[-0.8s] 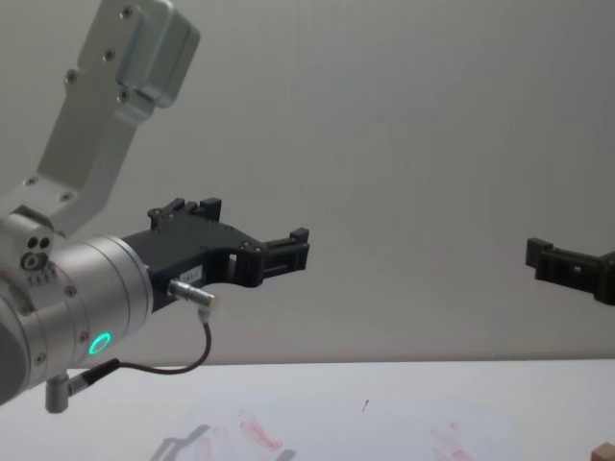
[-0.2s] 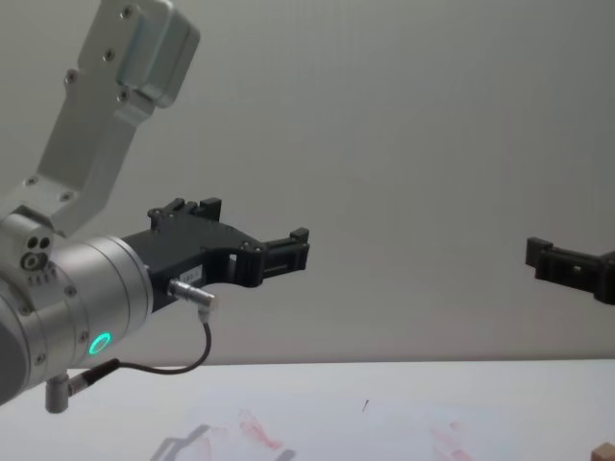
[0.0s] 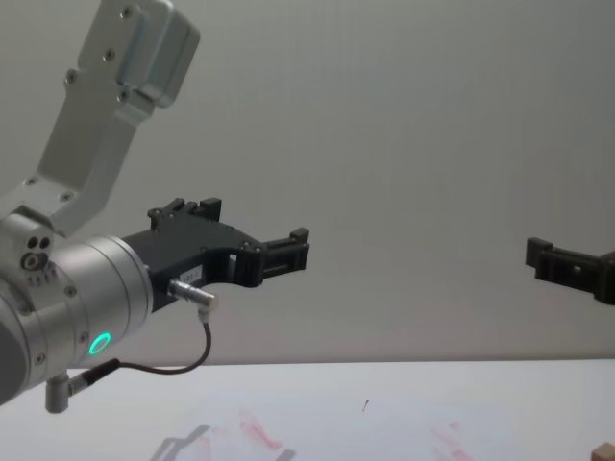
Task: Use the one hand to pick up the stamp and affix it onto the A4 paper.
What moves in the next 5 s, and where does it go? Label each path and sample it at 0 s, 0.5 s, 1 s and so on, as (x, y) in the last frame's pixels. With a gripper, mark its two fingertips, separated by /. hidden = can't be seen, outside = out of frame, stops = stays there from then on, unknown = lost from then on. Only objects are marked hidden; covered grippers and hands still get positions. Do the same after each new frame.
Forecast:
wooden block stamp: (606, 455) (606, 455) (606, 455) (606, 455) (606, 455) (606, 455) (606, 455) (606, 455) (608, 455) (599, 440) (562, 409)
right gripper: (532, 254)/(613, 223) (532, 254)/(613, 223) (560, 289)/(613, 258) (592, 336)/(613, 305) (603, 408)/(613, 374) (588, 449)/(613, 418) outside outside outside outside (544, 405)/(573, 393)

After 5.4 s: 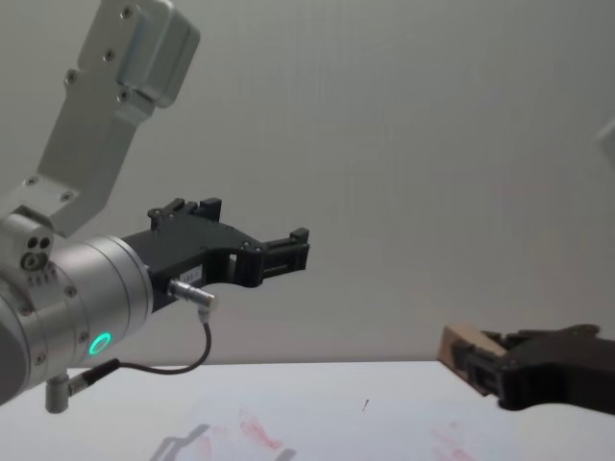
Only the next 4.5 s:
wooden block stamp: (474, 358) (440, 410) (411, 454) (406, 441) (411, 406) (474, 313) (575, 341) hidden hidden hidden
right gripper: (458, 354)/(486, 343) (424, 410)/(453, 398) (396, 459)/(426, 450) (392, 447)/(421, 435) (398, 408)/(428, 398) (463, 308)/(491, 302) (563, 335)/(592, 327) outside outside outside

